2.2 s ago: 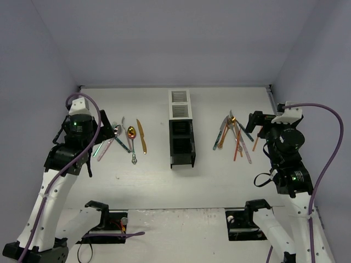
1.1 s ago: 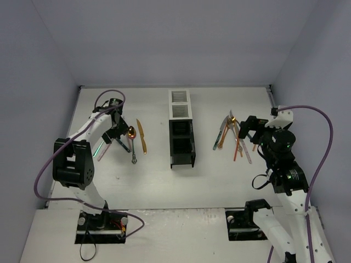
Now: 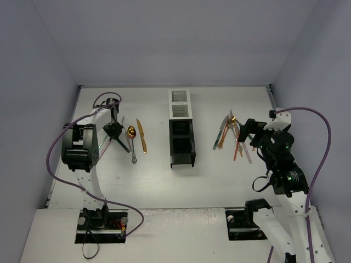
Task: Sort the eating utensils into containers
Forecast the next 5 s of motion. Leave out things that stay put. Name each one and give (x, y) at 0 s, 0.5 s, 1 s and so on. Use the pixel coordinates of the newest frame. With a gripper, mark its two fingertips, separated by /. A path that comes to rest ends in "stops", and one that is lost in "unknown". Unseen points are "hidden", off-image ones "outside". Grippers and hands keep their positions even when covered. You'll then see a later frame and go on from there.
teal-handled silver spoon: (119, 141) (135, 115) (153, 87) (169, 66) (178, 73) (181, 82) (183, 87) (185, 90) stops
robot's left gripper: (116, 138)/(116, 138) (111, 121)/(112, 120) (136, 73)/(137, 73) (170, 67)/(171, 68) (180, 74)/(181, 75) (182, 84)/(182, 84) (179, 89)/(183, 91) (162, 85)/(172, 88) (130, 111)/(147, 110) (132, 140)/(138, 139) (131, 145)/(134, 144)

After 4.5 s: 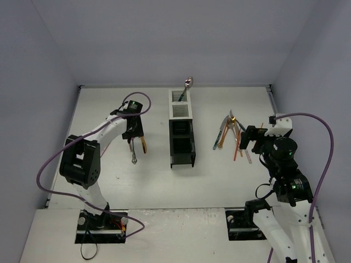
iridescent ornate spoon: (133, 145) (133, 145) (133, 144) (132, 118) (155, 78) (169, 77) (180, 86) (185, 91) stops
robot's left gripper: (132, 138)/(138, 137) (131, 145)/(135, 144) (132, 143)/(134, 143) (131, 126)/(131, 126) (151, 73)/(151, 73) (175, 70)/(175, 70) (181, 83)/(181, 83) (178, 90)/(182, 93) (144, 83)/(153, 86) (106, 134)/(115, 136) (107, 143)/(112, 144)

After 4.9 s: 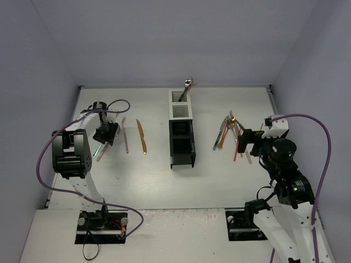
pink-handled silver spoon: (109, 143) (114, 138) (118, 132) (145, 89) (173, 75) (179, 81) (183, 88) stops
robot's left gripper: (107, 143)/(112, 144) (111, 143)/(111, 143) (119, 135)/(120, 135) (145, 83)/(146, 84) (174, 74)/(175, 75) (182, 82)/(182, 82) (178, 88)/(183, 91) (152, 78)/(169, 83) (119, 132)/(138, 134) (109, 151)/(127, 151) (109, 151)/(127, 151)
robot's right gripper: (239, 135)/(261, 134) (239, 135)/(261, 134) (239, 135)/(261, 134) (239, 135)/(261, 134) (239, 135)/(261, 134) (240, 135)/(262, 134) (240, 135)/(263, 134) (238, 131)/(260, 133) (224, 135)/(238, 138) (224, 131)/(229, 133) (228, 132)/(231, 134)

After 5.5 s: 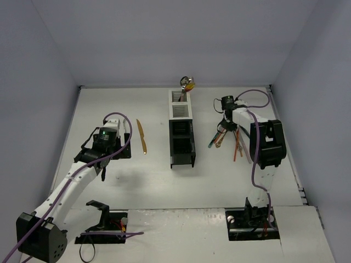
gold ornate spoon: (227, 131) (222, 128) (218, 124) (214, 118) (203, 105) (187, 78) (174, 73) (173, 81) (171, 89) stops
red-orange chopstick: (236, 145) (235, 145) (239, 147) (240, 147) hidden hidden (275, 154) (275, 154) (275, 154) (275, 154) hidden
robot's right gripper: (228, 130)/(228, 130) (223, 127)/(223, 127) (215, 124)/(215, 124) (215, 112)/(215, 112) (200, 100)/(200, 100) (185, 73)/(185, 73) (173, 69)/(173, 69) (173, 76)/(173, 76) (172, 90)/(173, 89) (183, 74)/(194, 69) (246, 111)/(259, 113)

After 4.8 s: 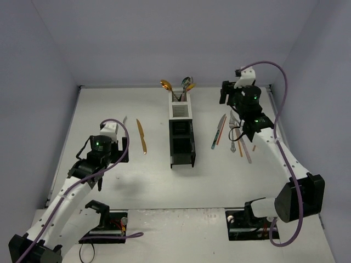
red-orange chopstick: hidden (275, 154) (275, 154) (275, 154) (270, 151) (261, 129) (213, 90) (188, 90) (176, 98) (174, 107) (174, 107)
robot's right gripper: (222, 91)/(236, 90) (260, 131)/(272, 135) (266, 148)/(276, 152) (268, 150)/(276, 153) (268, 148)/(268, 148) (260, 128)/(260, 128) (209, 81)/(209, 81) (178, 85)/(178, 85) (176, 100)/(176, 100) (181, 105)/(186, 101) (248, 110)/(257, 111)

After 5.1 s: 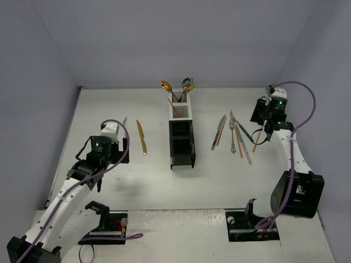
yellow-orange chopstick: (258, 137) (258, 137) (258, 137) (256, 133) (238, 103) (190, 88) (175, 100) (174, 106) stops
robot's right gripper: (254, 115)/(263, 118) (256, 136)/(263, 139) (256, 136)/(259, 138) (257, 135)/(257, 135) (232, 94)/(232, 94) (183, 79)/(183, 79) (174, 100)/(174, 100) (178, 107)/(182, 103) (223, 106)/(230, 106) (236, 142)/(240, 143) (238, 147)/(240, 147)

